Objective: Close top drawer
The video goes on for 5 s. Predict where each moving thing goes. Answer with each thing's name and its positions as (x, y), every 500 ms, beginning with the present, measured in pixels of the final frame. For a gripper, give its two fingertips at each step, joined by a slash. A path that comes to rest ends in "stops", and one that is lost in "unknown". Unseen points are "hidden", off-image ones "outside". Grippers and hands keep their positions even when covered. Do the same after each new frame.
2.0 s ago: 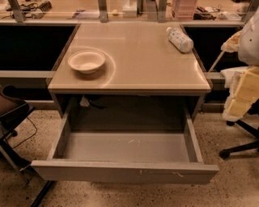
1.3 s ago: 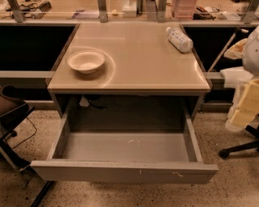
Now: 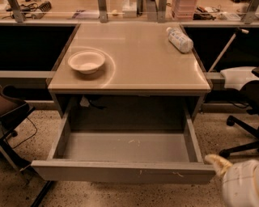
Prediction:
robot gripper with yellow fingers: (206, 158)/(210, 205) (200, 158)/(198, 205) (193, 159)/(186, 205) (197, 155)/(182, 205) (221, 142)/(196, 203) (235, 138)/(207, 202) (227, 152)/(212, 205) (202, 172)/(203, 205) (191, 169)/(192, 205) (197, 156)/(184, 204) (199, 151)/(182, 198)

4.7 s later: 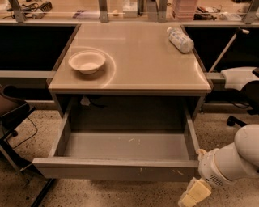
gray top drawer: (126, 139) (126, 139) (126, 139) (126, 140) (126, 141) (126, 141) (126, 140) (126, 140) (126, 140) (126, 136) (126, 134)
robot gripper with yellow fingers: (199, 151)/(181, 203) (199, 151)/(182, 195) (199, 152)/(183, 186) (198, 153)/(184, 180) (194, 156)/(185, 176) (189, 157)/(184, 173) (184, 156)/(179, 172) (184, 156)/(179, 172) (183, 156)/(179, 172) (180, 151)/(176, 166) (178, 148)/(174, 163)

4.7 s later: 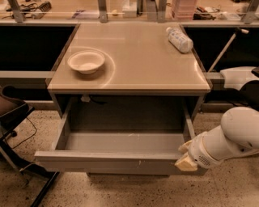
gray top drawer: (126, 135) (126, 134) (127, 133) (127, 131) (126, 129) (126, 128) (126, 126) (127, 124) (127, 122) (127, 120) (127, 119)
robot gripper with yellow fingers: (179, 149)/(175, 164) (178, 147)/(174, 162) (176, 146)/(172, 160) (174, 144)/(171, 158) (172, 143)/(170, 154) (171, 141)/(169, 151) (170, 138)/(168, 148) (169, 135)/(167, 145) (169, 133)/(166, 143) (168, 130)/(166, 139) (168, 128)/(166, 137)

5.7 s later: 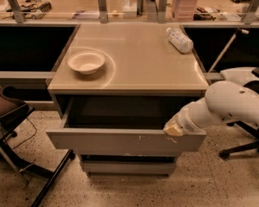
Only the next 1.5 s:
robot gripper with yellow fingers: (166, 124)/(164, 130) (162, 102)/(161, 107) (163, 95)/(161, 99) (165, 92)/(158, 105)

